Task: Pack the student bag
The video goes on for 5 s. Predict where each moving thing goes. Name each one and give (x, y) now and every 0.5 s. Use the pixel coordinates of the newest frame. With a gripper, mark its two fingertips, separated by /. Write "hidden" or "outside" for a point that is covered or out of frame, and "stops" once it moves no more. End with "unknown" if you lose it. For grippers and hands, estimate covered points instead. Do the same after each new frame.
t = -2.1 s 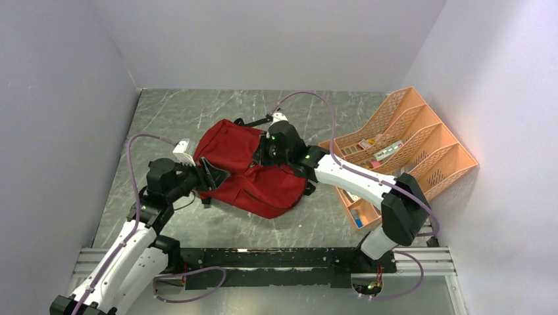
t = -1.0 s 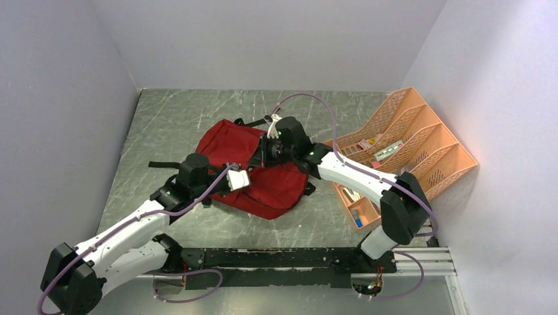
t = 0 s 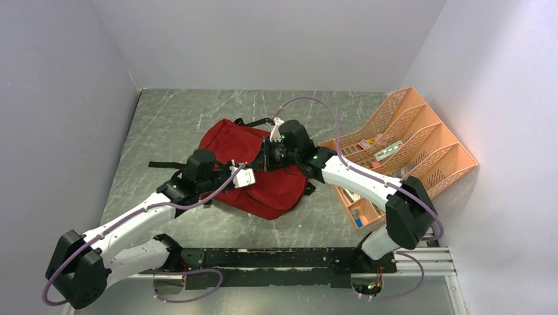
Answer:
robot's left gripper: (246, 172)/(247, 175) (245, 177)/(245, 177) (247, 183)/(247, 183) (245, 185)/(247, 191) (237, 173)/(244, 181) (230, 169)/(244, 176) (230, 169)/(243, 175) (230, 169)/(244, 176) (232, 169)/(245, 176) (238, 173)/(250, 183) (251, 168)/(263, 182)
robot's right gripper: (250, 167)/(250, 167) (246, 173)/(246, 173) (265, 154)/(265, 154) (263, 153)/(263, 153) (265, 159)/(265, 159) (271, 172)/(282, 174) (262, 179)/(271, 183) (260, 177)/(264, 179) (262, 176)/(262, 176) (266, 162)/(266, 162) (262, 158)/(262, 158)

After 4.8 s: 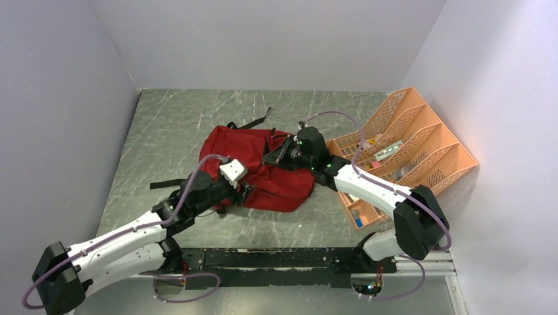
red backpack: (256, 169) (255, 169) (254, 169) (254, 171) (254, 177) stops
robot's left gripper: (245, 172)/(256, 185) (253, 163)/(267, 176) (260, 163)/(266, 167) (255, 179)/(255, 179) (252, 189)/(252, 190) (249, 193)/(250, 194) (247, 195)/(248, 196) (244, 197)/(244, 197) (239, 180)/(255, 194) (247, 180)/(264, 192) (250, 191)/(250, 191)
robot's right gripper: (264, 158)/(264, 158) (263, 159)/(263, 159) (264, 163)/(264, 163) (263, 169)/(263, 169) (263, 168)/(263, 168) (268, 156)/(268, 156) (269, 145)/(269, 145) (268, 149)/(268, 149) (267, 137)/(267, 137) (268, 139)/(268, 139) (272, 140)/(272, 140)

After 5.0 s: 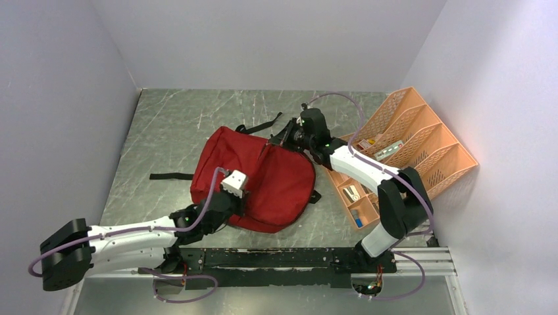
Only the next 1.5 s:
robot's left gripper: (250, 191)/(250, 192) (238, 191)/(250, 198) (222, 160)/(249, 167) (183, 168)/(212, 170)
robot's right gripper: (272, 140)/(272, 140) (272, 143)/(274, 145) (296, 117)/(309, 121) (328, 159)/(353, 161)

